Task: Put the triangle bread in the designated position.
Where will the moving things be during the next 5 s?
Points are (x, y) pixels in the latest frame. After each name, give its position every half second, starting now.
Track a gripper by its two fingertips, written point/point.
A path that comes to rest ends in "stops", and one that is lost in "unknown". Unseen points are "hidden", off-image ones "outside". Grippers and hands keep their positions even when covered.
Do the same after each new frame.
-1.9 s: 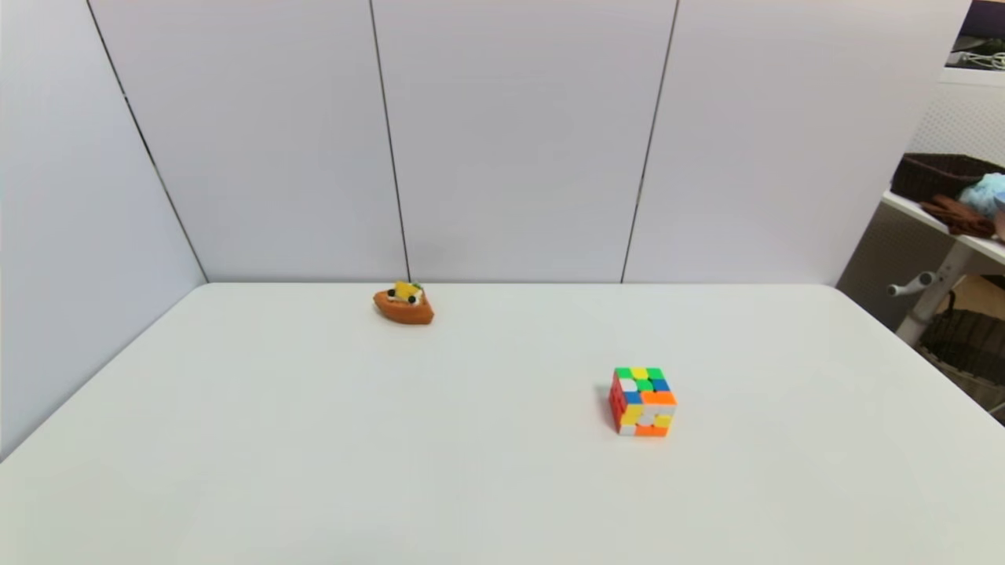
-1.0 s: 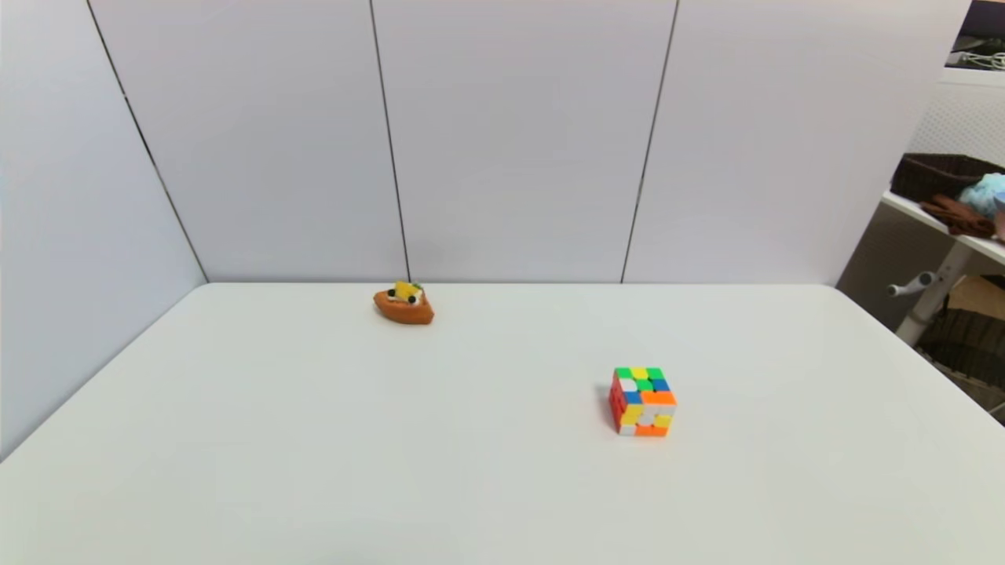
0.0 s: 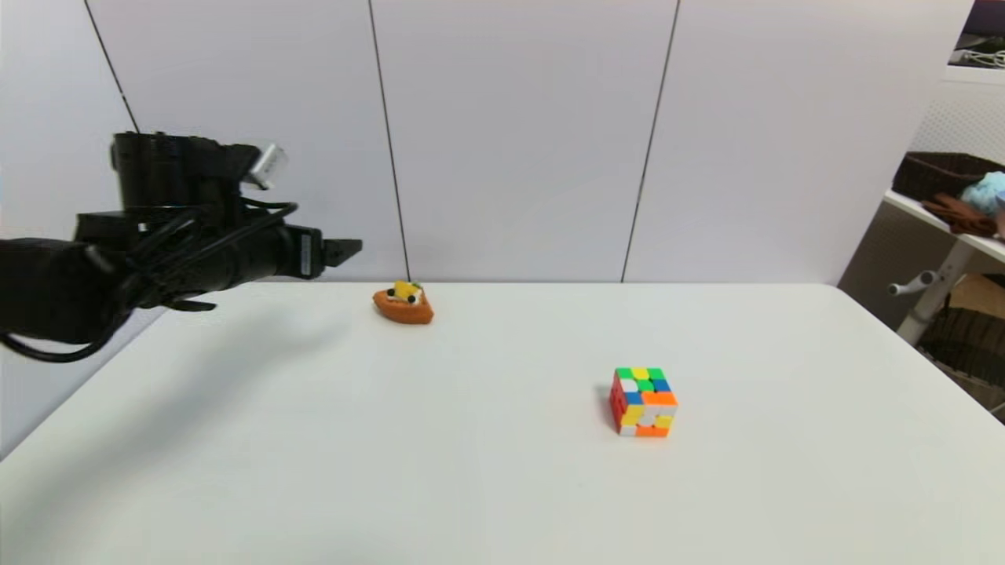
robot's left gripper: (304, 231)/(370, 245) (368, 266)/(414, 286) (362, 270)/(396, 303) (380, 275)/(410, 307) (387, 272)/(416, 304) (396, 276)/(430, 305) (400, 280)/(436, 308) (403, 277)/(440, 302) (406, 282)/(442, 306) (410, 292)/(433, 306) (407, 300)/(424, 311)

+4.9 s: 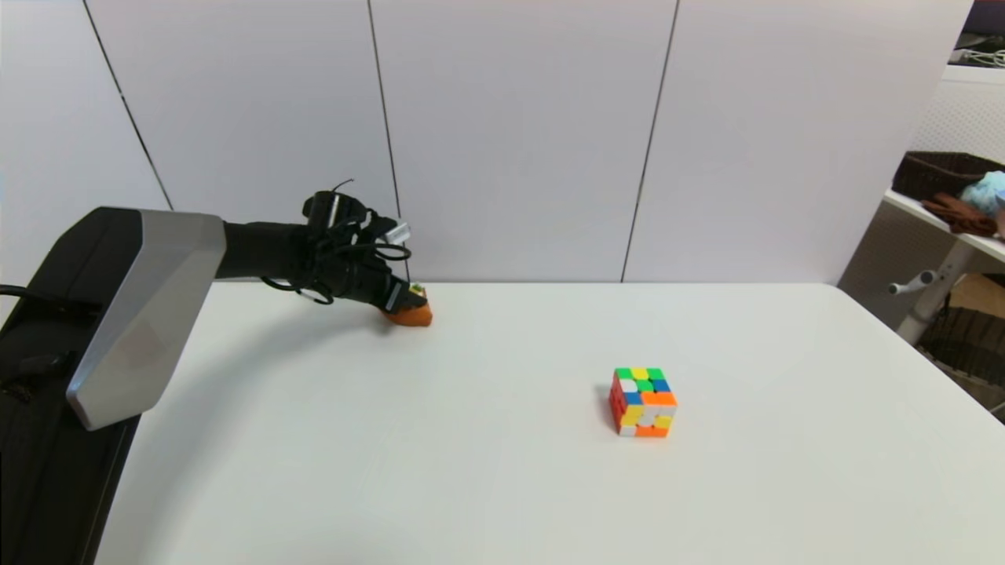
robot's left gripper: (407, 299)/(425, 310) (404, 291)/(422, 302) (413, 255)/(414, 255) (415, 240)/(416, 241) (405, 238)/(428, 252) (384, 254)/(425, 268) (372, 265)/(424, 277) (361, 274)/(417, 289) (356, 279)/(414, 294) (368, 297)/(427, 306) (370, 307)/(430, 313)

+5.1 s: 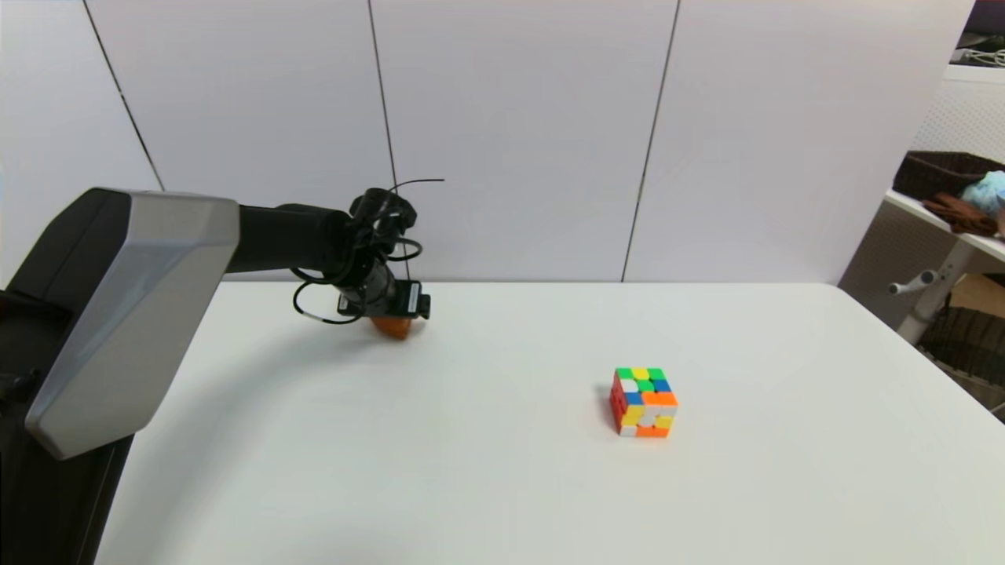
triangle bread with fruit topping: (393, 314) (392, 309) (391, 304) (445, 298) (499, 292) (600, 395) (648, 454) (679, 492) (679, 497) stops
robot's left gripper: (370, 309)/(429, 314) (380, 312)/(413, 315) (380, 301)/(408, 304) (404, 255)/(431, 264) (490, 282)/(503, 310) (595, 382)/(605, 433) (657, 464)/(667, 522) (678, 473)/(689, 525) (673, 468)/(689, 540) (649, 435)/(676, 525) (494, 328)/(522, 415)

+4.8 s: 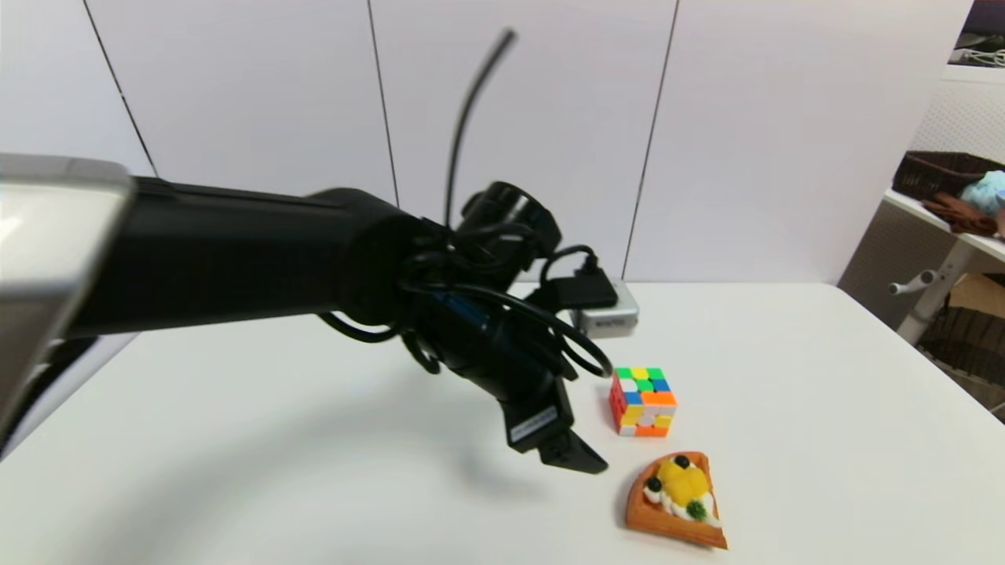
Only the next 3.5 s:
robot's left gripper: (581, 380)/(609, 471) (329, 305)/(371, 388) (2, 388)/(120, 456) outside outside stops

